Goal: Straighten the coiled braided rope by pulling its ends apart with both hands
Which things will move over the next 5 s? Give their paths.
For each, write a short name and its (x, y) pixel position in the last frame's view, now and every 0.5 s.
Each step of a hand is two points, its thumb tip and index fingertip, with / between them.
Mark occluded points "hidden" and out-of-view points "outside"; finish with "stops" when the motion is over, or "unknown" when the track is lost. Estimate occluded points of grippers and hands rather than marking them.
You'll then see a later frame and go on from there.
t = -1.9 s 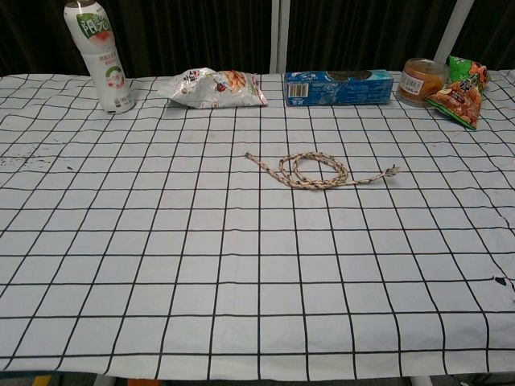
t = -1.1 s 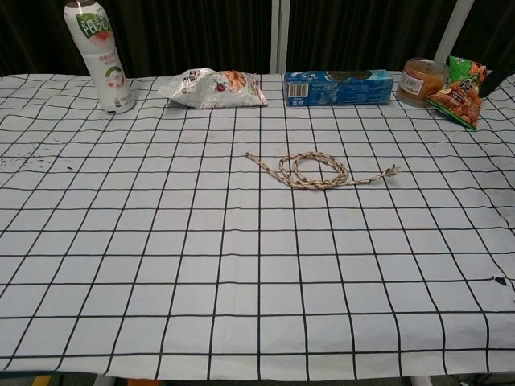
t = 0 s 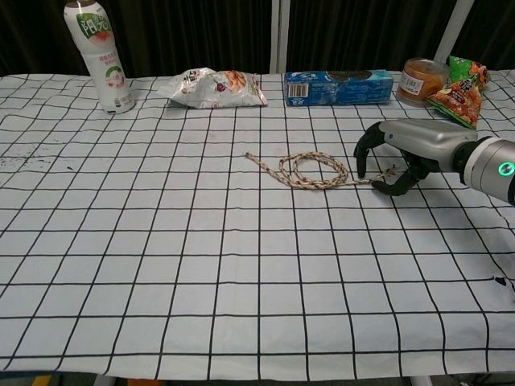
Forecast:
braided rope: (316, 171) (316, 171) (316, 171) (316, 171) (316, 171) (315, 171) (317, 168) (324, 165) stops
left hand: outside outside outside outside outside outside outside outside (149, 150)/(175, 121) (214, 161)/(235, 135) (254, 171)/(268, 151)
right hand: (373, 183)/(361, 177) (367, 183)/(360, 179) (366, 184)/(359, 179) (363, 185)/(356, 179) (360, 185)/(354, 179) (358, 182)/(353, 178) (364, 171)/(359, 170) (378, 156)/(373, 157) (375, 148)/(370, 149) (369, 146)/(364, 147) (366, 144)/(360, 145)

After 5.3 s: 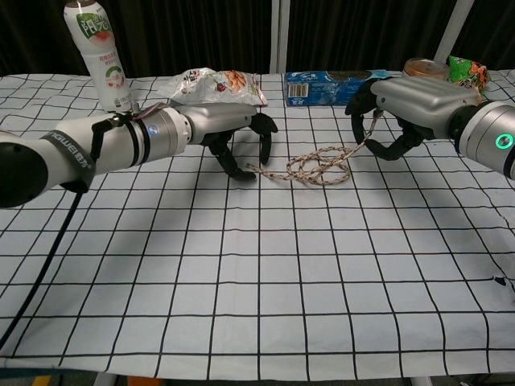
braided rope: (322, 163) (321, 163) (321, 164) (321, 164) (322, 163) (322, 160) (300, 151) (292, 156) (288, 163) (287, 179) (288, 184)
left hand: (254, 176)/(263, 163) (259, 176)/(265, 167) (260, 175)/(264, 169) (261, 174)/(263, 170) (261, 172)/(261, 167) (243, 157)/(242, 152) (131, 130)/(129, 124) (82, 142)/(81, 135) (55, 162)/(53, 155) (57, 172)/(66, 160) (23, 140)/(41, 113)
right hand: (365, 142)/(360, 144) (365, 143)/(360, 145) (366, 144)/(361, 146) (367, 144)/(361, 146) (368, 143)/(362, 144) (382, 134)/(376, 135) (463, 102)/(455, 102) (496, 117)/(492, 115) (513, 145)/(513, 140) (511, 175)/(498, 154) outside

